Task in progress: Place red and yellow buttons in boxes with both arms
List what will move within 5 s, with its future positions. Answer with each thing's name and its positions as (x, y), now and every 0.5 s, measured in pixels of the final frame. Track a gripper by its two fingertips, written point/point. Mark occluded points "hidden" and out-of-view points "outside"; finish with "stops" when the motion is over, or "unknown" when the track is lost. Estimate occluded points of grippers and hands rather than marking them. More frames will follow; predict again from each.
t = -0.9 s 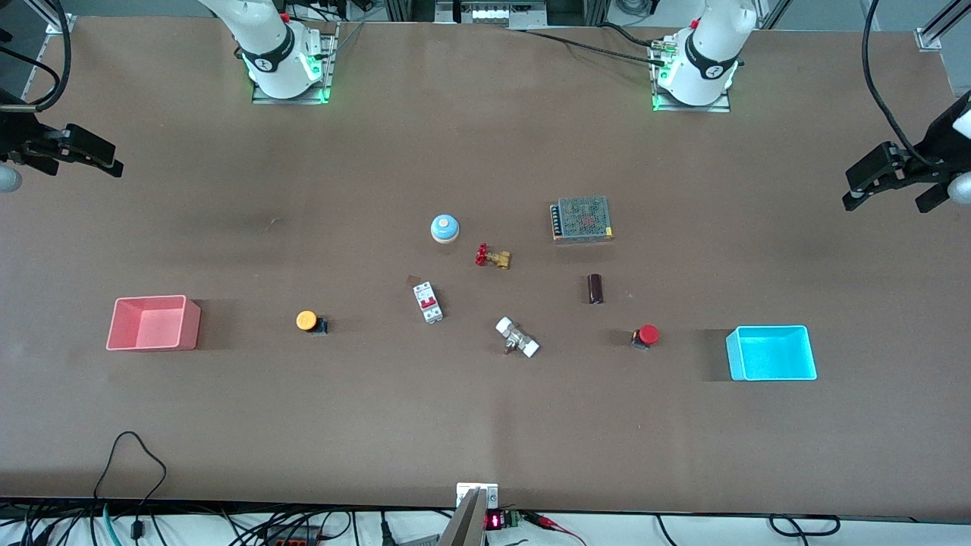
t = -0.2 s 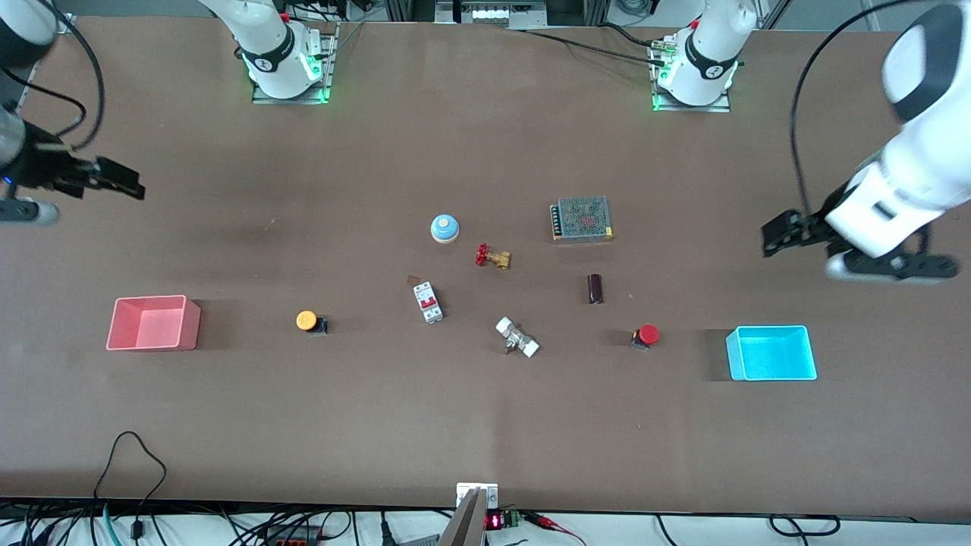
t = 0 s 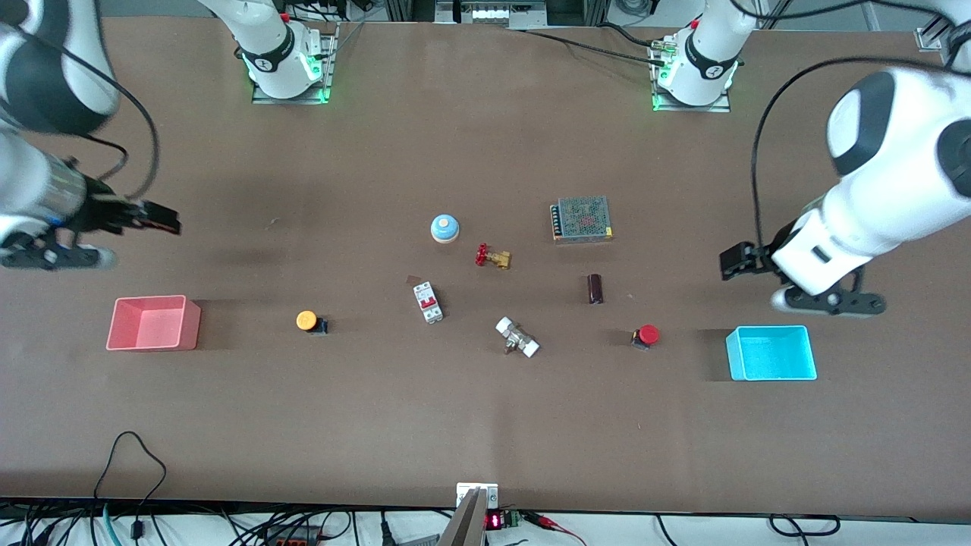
yellow push button: (311, 322) (311, 322) (311, 322) (311, 322) (311, 322) (311, 322) (311, 322) (308, 324) (220, 323) (124, 308) (126, 309)
red push button: (645, 335) (645, 335) (645, 335) (645, 335) (645, 335) (660, 343) (701, 353) (760, 346) (783, 344) (772, 350) (768, 350)
robot's left gripper: (723, 275)/(776, 280) (659, 313)/(707, 315) (633, 333)/(675, 334) (630, 332)/(670, 332) (634, 332)/(660, 331) (642, 337)/(658, 336) (691, 348)/(708, 347) (749, 339)/(766, 340) (772, 338)/(789, 340) (759, 345)/(777, 347) (757, 350)/(795, 353)
robot's right gripper: (125, 232)/(177, 232) (221, 295)/(267, 290) (267, 309)/(310, 302) (275, 315)/(316, 308) (282, 317)/(322, 310) (287, 324)/(325, 317) (295, 324)/(320, 319) (299, 326)/(316, 323) (215, 323)/(235, 322) (116, 302)/(137, 302) (120, 304)/(140, 304)

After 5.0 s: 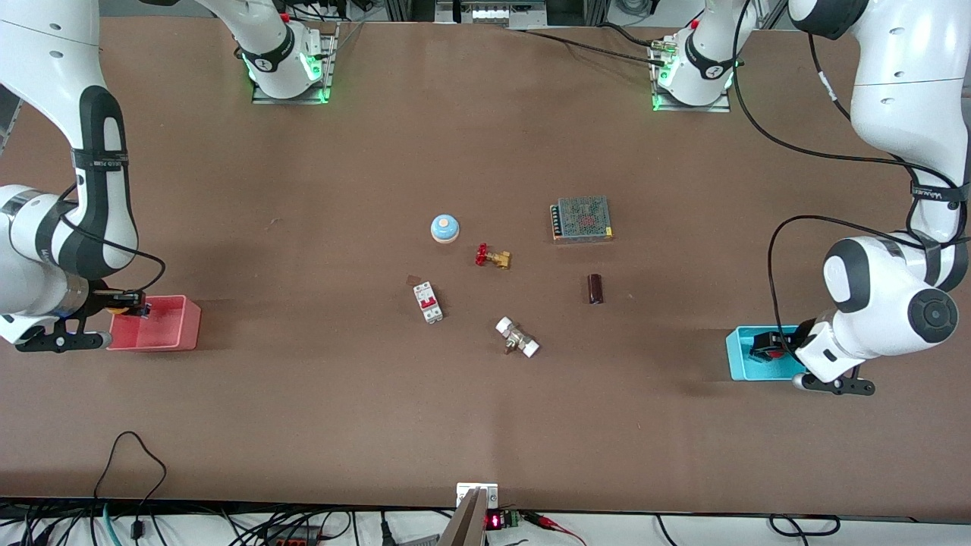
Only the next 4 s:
yellow push button: (124, 308) (144, 318) (147, 321) (153, 322) stops
robot's left gripper: (757, 349)/(792, 352) (778, 359)/(825, 360) (818, 321)/(874, 321) (844, 252)/(909, 253) (840, 210)/(906, 214) (832, 208)/(898, 212) (845, 201)/(913, 205) (851, 189)/(921, 194) (850, 193)/(918, 198)
robot's right gripper: (119, 304)/(140, 303) (136, 317)/(156, 315) (139, 320)/(158, 319) (142, 320)/(161, 319) (124, 323)/(166, 319) (90, 297)/(138, 289) (102, 282)/(154, 276) (81, 257)/(135, 252) (59, 220)/(119, 221)

